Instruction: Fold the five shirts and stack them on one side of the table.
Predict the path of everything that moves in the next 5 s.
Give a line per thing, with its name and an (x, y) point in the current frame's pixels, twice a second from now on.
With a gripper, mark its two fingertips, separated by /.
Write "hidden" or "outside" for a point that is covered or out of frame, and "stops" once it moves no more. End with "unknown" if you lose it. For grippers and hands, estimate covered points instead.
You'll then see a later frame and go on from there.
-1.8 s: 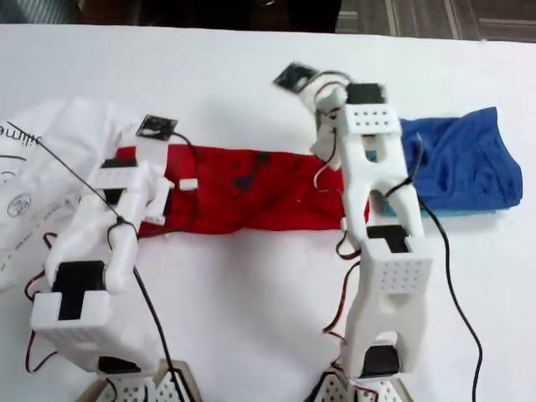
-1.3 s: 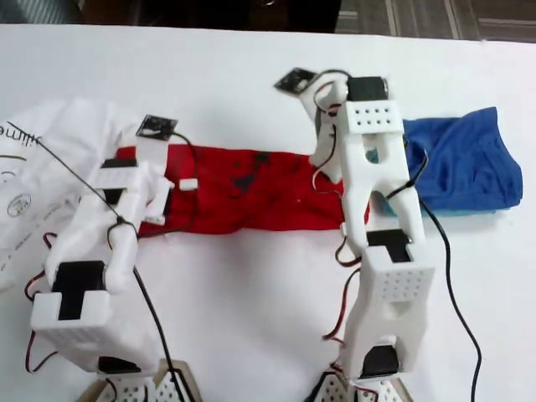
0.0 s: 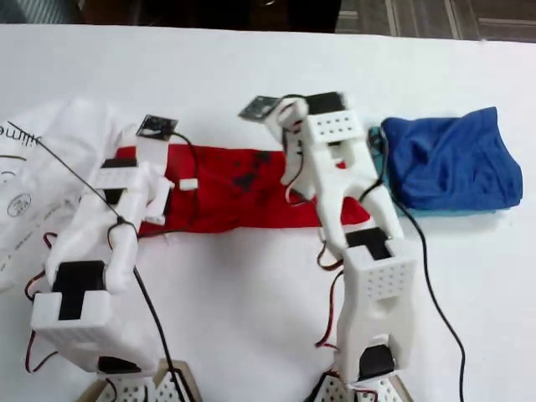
red shirt: (238, 190) (238, 190) (238, 190) (238, 190) (238, 190) (238, 190) (238, 190) (238, 190) (240, 190) (240, 190) (253, 188)
left gripper: (148, 203)/(161, 206) (148, 203)/(161, 206) (148, 203)/(161, 206) (148, 203)/(161, 206) (147, 200)/(160, 203) (120, 185)/(139, 185) (106, 184)/(131, 181) (116, 187)/(137, 183) (131, 186)/(143, 182) (131, 179)/(141, 176) (183, 175)/(193, 174)
right gripper: (303, 196)/(313, 191) (263, 189)/(273, 183) (303, 172)/(313, 166) (348, 192)/(358, 186) (370, 192)/(380, 186) (391, 253)/(401, 249) (404, 285)/(414, 282) stops

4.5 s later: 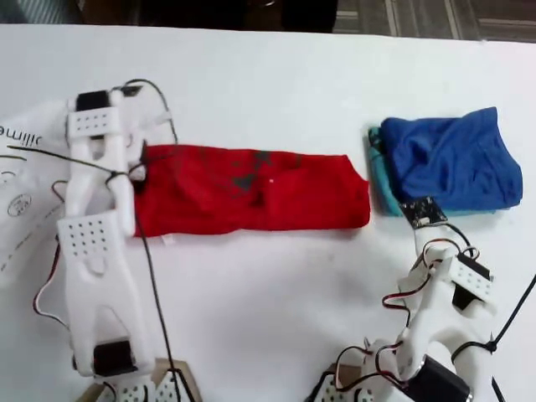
red shirt: (240, 190) (253, 188) (267, 186) (281, 184) (284, 190) (283, 195) stops
left gripper: (131, 179)/(141, 176) (183, 175)/(193, 174) (236, 171)/(246, 173) (289, 167)/(298, 171) (304, 173)/(317, 179) (291, 167)/(311, 175) (247, 161)/(262, 166) (230, 155)/(245, 159) (215, 151)/(229, 154) (213, 159)/(227, 162) (212, 161)/(225, 163)
right gripper: (405, 289)/(415, 286) (405, 289)/(415, 286) (406, 288)/(416, 286) (407, 288)/(417, 286) (407, 288)/(417, 286) (407, 288)/(417, 286) (407, 288)/(417, 286) (411, 274)/(422, 272) (396, 251)/(409, 248) (320, 216)/(338, 210) (321, 220)/(339, 213)

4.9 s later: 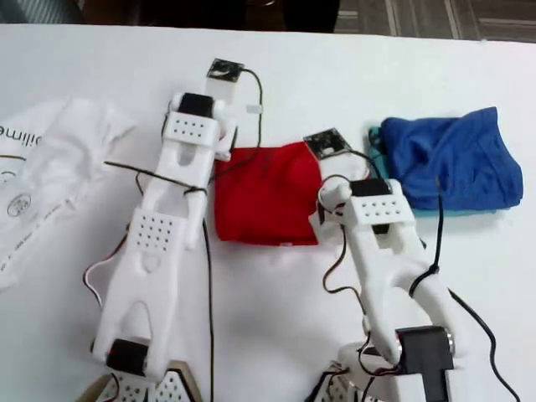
right gripper: (321, 223)/(338, 215) (323, 208)/(340, 202) (320, 214)/(337, 208) (329, 223)/(345, 217) (333, 222)/(348, 215) (326, 226)/(340, 220) (323, 205)/(337, 200) (322, 178)/(335, 174) (321, 151)/(333, 148) (324, 149)/(336, 147) (329, 154)/(341, 151)

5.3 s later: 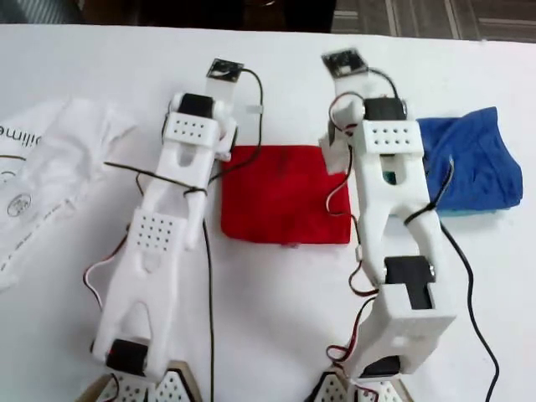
red shirt: (286, 194) (286, 194) (286, 196) (286, 197) (285, 194) (327, 175) (379, 145) (428, 154) (446, 156) stops
right gripper: (332, 157)/(343, 153) (300, 178)/(318, 173) (292, 193)/(312, 189) (294, 197)/(309, 193) (296, 193)/(307, 190) (336, 169)/(346, 164) (379, 144)/(389, 139) (436, 152)/(445, 146) (467, 151)/(477, 145) (470, 150)/(482, 143) (486, 131)/(504, 128)

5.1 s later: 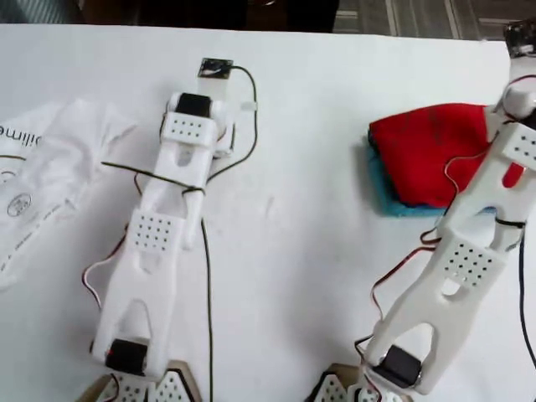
white printed shirt: (44, 176) (44, 176) (44, 176) (44, 176) (44, 176) (44, 176) (44, 174) (53, 167) (93, 153) (144, 146) (159, 154)
left gripper: (210, 160)/(224, 161) (210, 160)/(224, 161) (161, 143)/(176, 143) (42, 151)/(61, 146) outside outside outside (35, 187)/(45, 183) (112, 144)/(122, 146) (152, 128)/(169, 130) (125, 127)/(161, 126)
right gripper: (491, 126)/(509, 124) (439, 145)/(452, 142) (453, 108)/(467, 107) (446, 98)/(461, 97) (394, 118)/(408, 115) (359, 168)/(371, 161) (355, 186)/(368, 179) (352, 194)/(364, 187) (345, 205)/(357, 198) (339, 206)/(352, 199) (330, 200)/(344, 194)

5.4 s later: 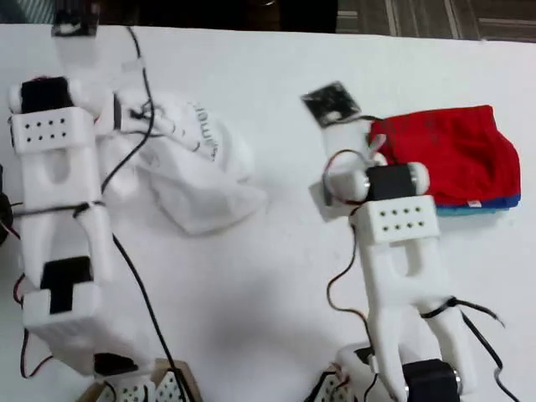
white printed shirt: (172, 161) (164, 161) (156, 161) (166, 154) (192, 146) (197, 149) (198, 149) (201, 149) (208, 150) (218, 144) (228, 134)
right gripper: (322, 196)/(338, 190) (286, 191)/(301, 184) (251, 186)/(264, 177) (257, 148)/(269, 141) (296, 100)/(311, 94) (256, 126)/(275, 117) (170, 182)/(185, 170) (126, 210)/(137, 197) (145, 196)/(155, 186) (171, 166)/(180, 157) (193, 132)/(204, 124)

